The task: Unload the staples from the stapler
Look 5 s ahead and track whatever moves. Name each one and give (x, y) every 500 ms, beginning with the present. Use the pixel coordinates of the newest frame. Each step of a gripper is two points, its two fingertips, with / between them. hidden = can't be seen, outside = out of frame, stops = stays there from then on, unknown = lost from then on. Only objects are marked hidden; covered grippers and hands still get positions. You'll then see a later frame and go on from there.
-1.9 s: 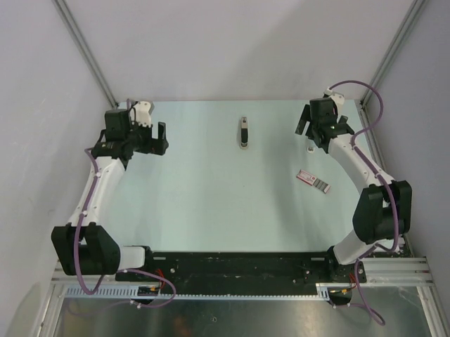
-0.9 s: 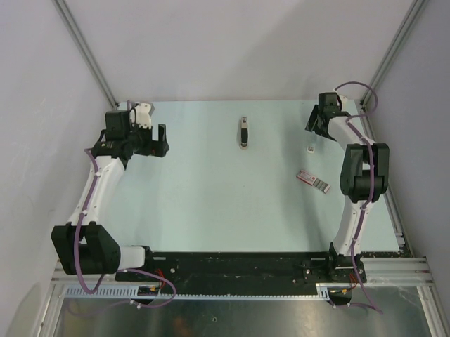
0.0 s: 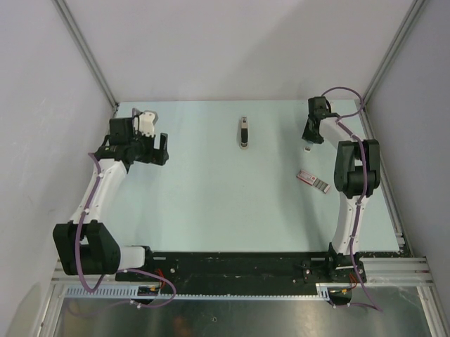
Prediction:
light blue and white stapler: (310, 141) (279, 141) (233, 153) (190, 164) (184, 171) (179, 175) (178, 176) (176, 182) (176, 184) (177, 182) (186, 175)
robot's left gripper: (145, 152)/(167, 156) (148, 152)/(170, 158) (166, 170)/(183, 178) (174, 179)/(186, 194) (171, 184)/(177, 193) (173, 185)/(178, 193) (171, 188)/(172, 189) (164, 188)/(165, 189) (161, 183)/(162, 184) (166, 181)/(168, 184) (177, 176)/(181, 183)
robot's right gripper: (308, 140)/(314, 142) (279, 141)/(285, 141) (212, 149)/(219, 148) (192, 168)/(199, 167) (186, 177)/(192, 176) (183, 179)/(189, 178) (182, 183)/(188, 182) (181, 196)/(187, 194) (180, 200)/(186, 196) (180, 196)/(186, 192) (185, 187)/(191, 184)

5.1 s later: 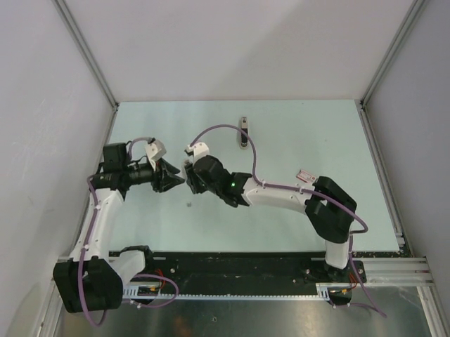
light blue and white stapler: (188, 173) hidden (181, 181) (177, 188) (173, 190) (179, 191) stops
black and beige stapler: (244, 133) (244, 133) (244, 133) (244, 133) (244, 133) (244, 133) (244, 133) (244, 133) (244, 133) (242, 138) (235, 152)
robot's left gripper: (180, 172)/(184, 180) (133, 150)/(148, 158) (132, 159)/(148, 165) (141, 164)/(157, 171) (141, 165)/(158, 173) (148, 165)/(165, 174) (164, 160)/(180, 171) (166, 159)/(182, 171) (170, 161)/(186, 173) (183, 161)/(197, 174) (211, 172)/(223, 183)
robot's right gripper: (189, 181)/(195, 178) (186, 176)/(192, 173) (180, 187)/(186, 184) (178, 193)/(184, 191) (172, 196)/(181, 194) (180, 187)/(194, 184) (237, 126)/(251, 125) (243, 132)/(254, 131) (243, 135)/(250, 134) (245, 142)/(251, 142) (237, 159)/(243, 160)

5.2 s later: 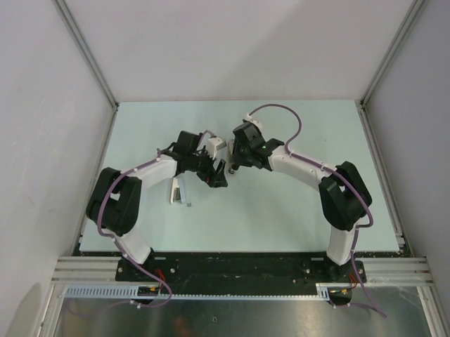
black and beige stapler: (233, 157) (233, 159) (234, 157) (236, 155) (240, 159) (244, 168) (246, 167) (247, 164) (244, 148) (243, 134) hidden
robot's left gripper: (217, 174)/(228, 185) (225, 171)/(231, 177) (226, 173)/(228, 175) (219, 161)/(220, 162) (216, 151)/(217, 152) (217, 153)/(218, 154) (219, 157)/(219, 157) (222, 145)/(222, 145) (198, 132)/(198, 132) (190, 147)/(193, 150) (189, 150)/(199, 160)
robot's right gripper: (232, 160)/(238, 161) (232, 163)/(238, 165) (235, 161)/(240, 164) (242, 164)/(247, 166) (250, 173)/(255, 172) (254, 185)/(259, 184) (257, 182)/(262, 181) (256, 180)/(261, 179) (249, 157)/(254, 158) (246, 130)/(252, 131) (247, 145)/(253, 144)

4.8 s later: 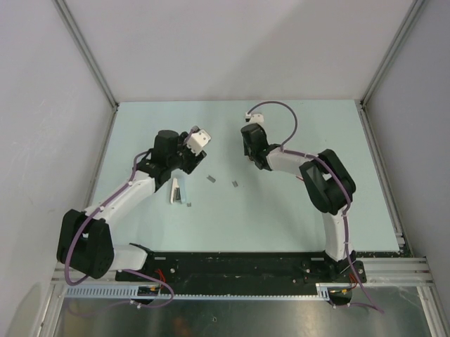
red and white staple box: (313, 181) hidden (313, 181) (313, 181) (313, 181) (313, 181) (307, 182) (294, 185) (280, 188) (258, 205) (254, 214)
robot's right gripper: (249, 146)/(255, 145) (240, 144)/(254, 142) (281, 132)/(299, 137) (319, 161)/(333, 171) (321, 179)/(337, 192) (320, 175)/(335, 188) (320, 178)/(334, 190) (314, 179)/(326, 188) (288, 183)/(299, 190) (264, 199)/(276, 204) (263, 206)/(277, 212)

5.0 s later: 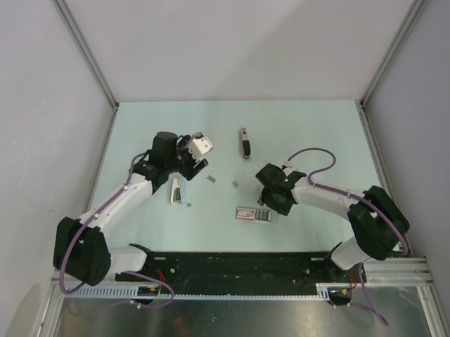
long grey staple strip: (211, 179) hidden hidden hidden hidden hidden hidden hidden hidden (254, 129) (253, 134)
robot's left gripper: (192, 153)/(202, 168) (207, 167)/(209, 186) (216, 170)/(211, 188) (217, 172)/(209, 186) (216, 176)/(210, 185) (215, 179)/(212, 184) (214, 182)/(213, 184) (221, 175)/(220, 177) (236, 132)/(236, 134) (258, 120)/(258, 120) (256, 126)/(256, 126)
robot's right gripper: (264, 204)/(278, 211) (271, 180)/(287, 185) (265, 177)/(283, 180) (271, 180)/(284, 183) (271, 181)/(281, 184) (270, 181)/(281, 184) (270, 181)/(280, 184) (269, 178)/(280, 181) (265, 150)/(276, 147) (261, 150)/(269, 144) (260, 142)/(269, 137)

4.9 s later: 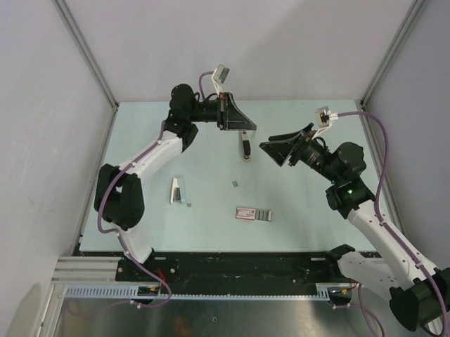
long grey staple strip: (253, 133) (253, 137) (253, 138) (252, 139) (257, 144) (253, 171) hidden hidden hidden hidden hidden
robot's left gripper: (257, 126)/(257, 126) (255, 130)/(255, 130) (255, 131)/(255, 132) (255, 132)/(255, 132) (251, 131)/(252, 134) (216, 140)/(231, 152) (209, 162)/(221, 178) (211, 167)/(221, 183) stops
robot's right gripper: (261, 143)/(269, 137) (257, 139)/(264, 135) (253, 137)/(257, 134) (251, 137)/(252, 135) (255, 147)/(257, 146) (251, 184)/(253, 184) (259, 209)/(261, 209) (257, 214)/(260, 215) stops

